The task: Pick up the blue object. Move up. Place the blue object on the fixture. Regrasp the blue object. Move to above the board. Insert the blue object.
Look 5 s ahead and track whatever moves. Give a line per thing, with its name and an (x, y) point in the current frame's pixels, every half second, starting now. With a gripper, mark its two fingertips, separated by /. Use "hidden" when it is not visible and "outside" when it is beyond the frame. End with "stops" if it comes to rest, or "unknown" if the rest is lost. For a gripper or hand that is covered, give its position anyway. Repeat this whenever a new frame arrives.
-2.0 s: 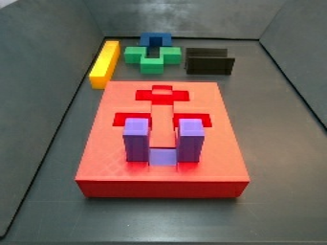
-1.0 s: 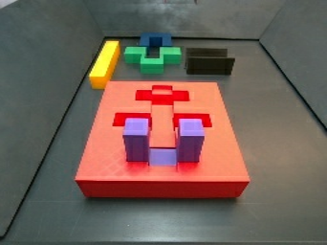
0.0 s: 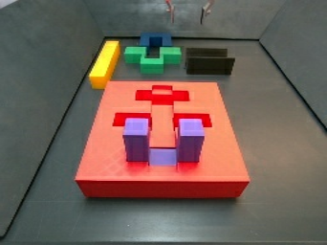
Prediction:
blue U-shaped block: (156, 41) (156, 41) (156, 41) (156, 41) (156, 41) (156, 41) (161, 40) (162, 40) (162, 40) (161, 41) (161, 30)
gripper: (201, 21)/(173, 20) (198, 33)/(170, 31) (189, 43)/(162, 41) (186, 48)/(160, 46) (186, 49)/(160, 47) (184, 52)/(159, 50) (179, 51)/(163, 50) (179, 51)/(167, 50) (178, 51)/(166, 50) (178, 52)/(166, 51) (178, 37)/(166, 36)

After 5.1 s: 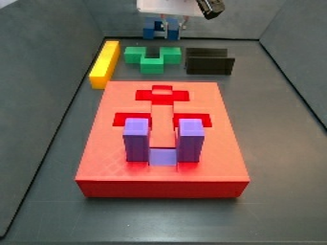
blue U-shaped block: (161, 28) (167, 22) (182, 12) (197, 7) (212, 2) (215, 8) (214, 20) (214, 31) (217, 36) (221, 41) (223, 41)
gripper: (178, 37)/(166, 36) (183, 32)/(170, 31) (202, 15)/(188, 16) (223, 10)/(207, 11) outside (242, 2)/(225, 1) (242, 16)/(226, 15) (242, 24)/(225, 23) (240, 37)/(224, 37) (247, 38)/(231, 38) (250, 37)/(234, 37)

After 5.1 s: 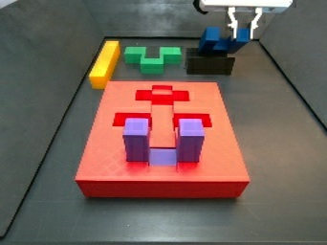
blue U-shaped block: (223, 41) (216, 44) (213, 47) (212, 48) stops
gripper: (250, 38)/(234, 38) (241, 40)/(225, 40) (237, 48)/(222, 48) (235, 47)/(220, 47) (244, 50)/(210, 49) (254, 28)/(218, 28) (270, 23)/(232, 23) (276, 19)/(239, 16) (278, 25)/(240, 21) (281, 23)/(243, 26) (264, 24)/(227, 28)

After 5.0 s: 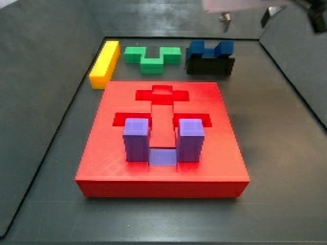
gripper: (264, 24)/(227, 28) (257, 27)/(220, 32) (255, 29)/(219, 37) (251, 37)/(215, 40) (251, 40)/(215, 41) (248, 47)/(214, 48) (243, 49)/(211, 50) (241, 51)/(209, 51) (231, 52)/(216, 52) stops

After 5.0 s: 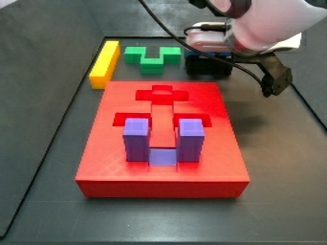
blue U-shaped block: (208, 50) (212, 14) hidden hidden hidden hidden hidden (155, 0) (164, 4) (162, 26) (159, 47)
gripper: (229, 53)/(215, 52) (238, 20)/(221, 19) outside outside outside outside outside outside outside outside (192, 28)/(168, 31)

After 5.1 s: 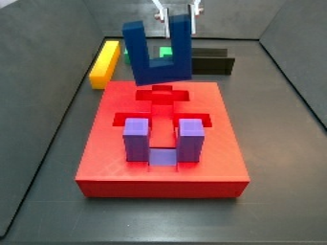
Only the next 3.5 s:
blue U-shaped block: (159, 52) (162, 61) (165, 71) (162, 73) (163, 75) (168, 75) (162, 79) (159, 82)
gripper: (192, 30)/(168, 34) (195, 41)/(172, 45) (196, 53)/(174, 56) (193, 59)/(171, 62) (194, 59)/(172, 61) (200, 58)/(178, 60) (187, 60)/(166, 63) (191, 75)/(170, 77)

